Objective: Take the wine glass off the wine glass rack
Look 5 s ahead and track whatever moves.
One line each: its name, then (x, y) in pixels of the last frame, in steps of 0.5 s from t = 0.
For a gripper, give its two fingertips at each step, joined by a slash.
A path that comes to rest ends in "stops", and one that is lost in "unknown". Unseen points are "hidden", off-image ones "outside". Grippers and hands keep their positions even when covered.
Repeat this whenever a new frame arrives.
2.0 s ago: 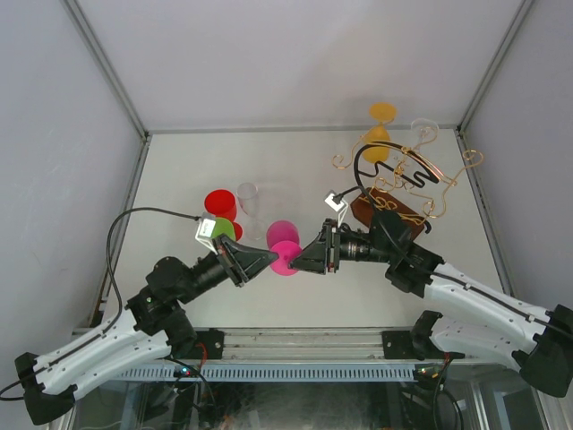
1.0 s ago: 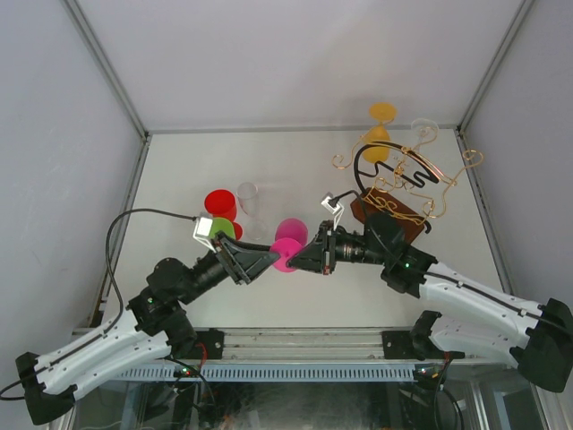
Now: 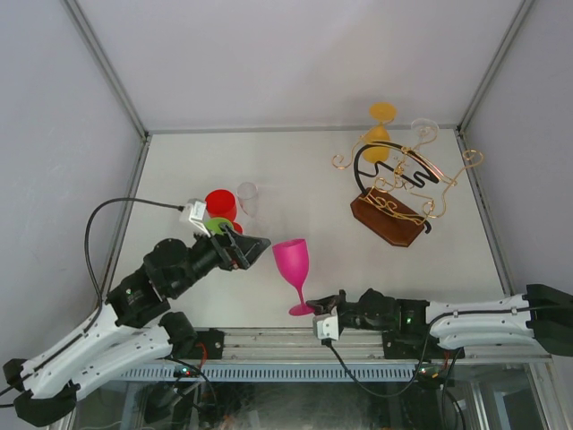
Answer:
pink plastic wine glass: (294, 269) (296, 267) (296, 270) (293, 277) (292, 279) (291, 282) (288, 286) (285, 289) stops
robot's left gripper: (247, 239)/(268, 240) (266, 220)/(281, 226) (288, 239)/(304, 253) (284, 256)/(299, 272) (286, 258)/(296, 278) (289, 272)/(292, 289) (285, 283)/(285, 289) (281, 288)/(281, 290) (280, 292)/(280, 292) stops

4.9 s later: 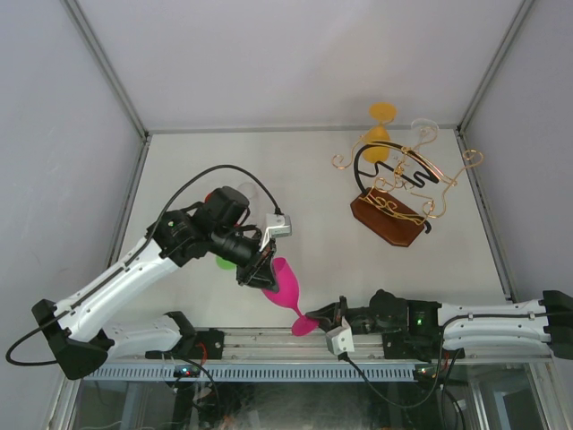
pink plastic wine glass: (284, 289) (277, 282) (264, 261) (261, 248) (261, 243) (261, 241) (259, 240) (257, 240) stops
robot's left gripper: (278, 290)/(278, 291) (276, 290)/(276, 290) (262, 262)/(262, 262) (272, 249)/(272, 249) (274, 241)/(274, 241) (275, 242)/(275, 242) (273, 242)/(273, 242) (269, 241)/(269, 241) (267, 241)/(269, 242) (264, 238)/(267, 239) (263, 236)/(267, 238)
robot's right gripper: (306, 315)/(306, 315) (308, 314)/(307, 307) (310, 309)/(310, 291) (318, 300)/(324, 279) stops

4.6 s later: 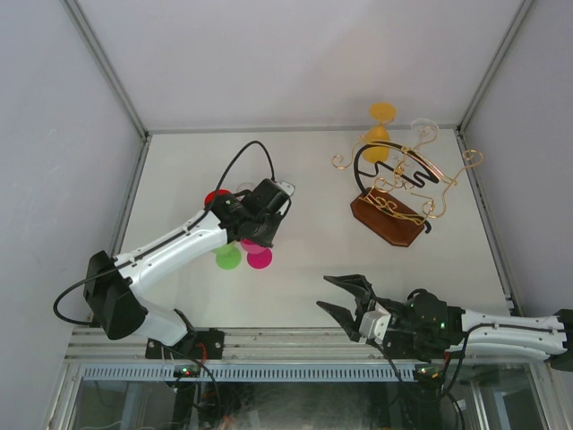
robot's left gripper: (264, 238)/(267, 239) (263, 236)/(267, 238) (249, 222)/(266, 229) (188, 222)/(222, 229) (159, 239)/(194, 234) (155, 252)/(186, 243) stops
robot's right gripper: (317, 302)/(323, 280) (316, 303)/(321, 281) (315, 304)/(322, 280) (320, 269)/(336, 240) (375, 172)/(407, 164) (432, 132)/(456, 144) (434, 123)/(449, 137) (434, 128)/(445, 139) (434, 121)/(443, 131) (431, 125)/(439, 133) (436, 127)/(440, 131)

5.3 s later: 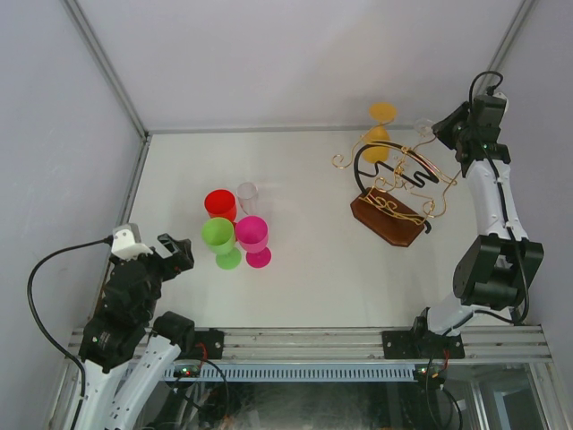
clear champagne flute: (416, 145) (416, 145) (416, 145) (415, 146) (420, 144) (426, 140) (428, 141) (427, 142) (419, 141) (410, 141) (424, 131)
robot's right gripper: (436, 127)/(439, 130) (435, 126)/(438, 129) (435, 125)/(437, 129) (429, 125)/(430, 128) (428, 126)/(428, 127) (436, 119)/(436, 120) (441, 118)/(441, 119) (441, 124)/(442, 125) (427, 125)/(427, 126) (419, 125)/(419, 126) (435, 112)/(436, 113)

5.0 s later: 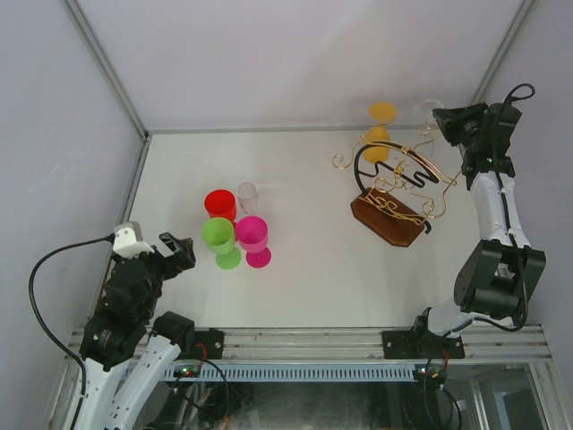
clear champagne flute: (425, 130) (428, 132) (431, 134) (414, 163) (369, 218) (332, 264) (310, 261) (307, 259) (309, 257) stops
robot's left gripper: (158, 250)/(189, 239) (158, 250)/(189, 239) (158, 250)/(189, 239) (158, 249)/(189, 238) (159, 249)/(189, 238) (188, 236)/(215, 233) (240, 240)/(250, 248) (285, 247)/(295, 253) (300, 254)/(303, 258) (307, 262)/(307, 262) (301, 261)/(301, 261)
robot's right gripper: (437, 111)/(437, 112) (461, 104)/(461, 105) (465, 110)/(466, 111) (426, 153)/(427, 153) (380, 216)/(380, 215) (343, 262)/(343, 261) (308, 261)/(308, 261) (311, 259)/(311, 258) (314, 258)/(314, 257) (316, 258)/(316, 257) (314, 274)/(318, 262)

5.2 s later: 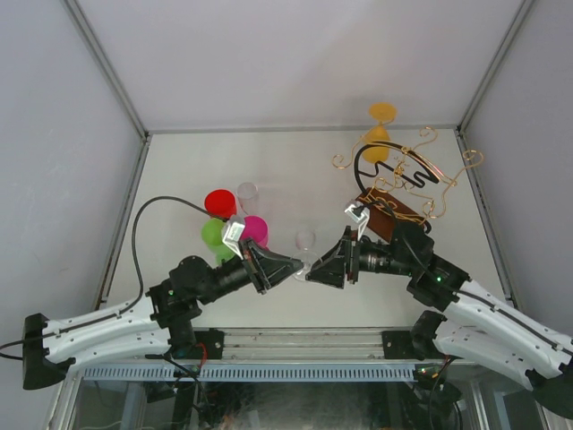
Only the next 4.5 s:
clear champagne flute: (306, 254) (302, 252) (302, 250) (296, 264) (300, 261) (297, 264) (294, 267) (293, 271) (293, 280) (289, 283)
robot's left gripper: (301, 262)/(301, 262) (299, 260)/(299, 260) (280, 255)/(292, 269) (255, 243)/(274, 253) (253, 227)/(269, 234) (265, 230)/(276, 237) (266, 226)/(283, 234) (282, 240)/(295, 250) (290, 258)/(293, 267) (284, 274)/(284, 274)
robot's right gripper: (306, 275)/(310, 267) (302, 270)/(302, 269) (311, 286)/(312, 285) (315, 312)/(315, 311) (318, 307)/(318, 306) (318, 308)/(318, 307) (315, 312)/(315, 311) (315, 315)/(314, 314) (317, 320)/(316, 319) (319, 318)/(317, 312)

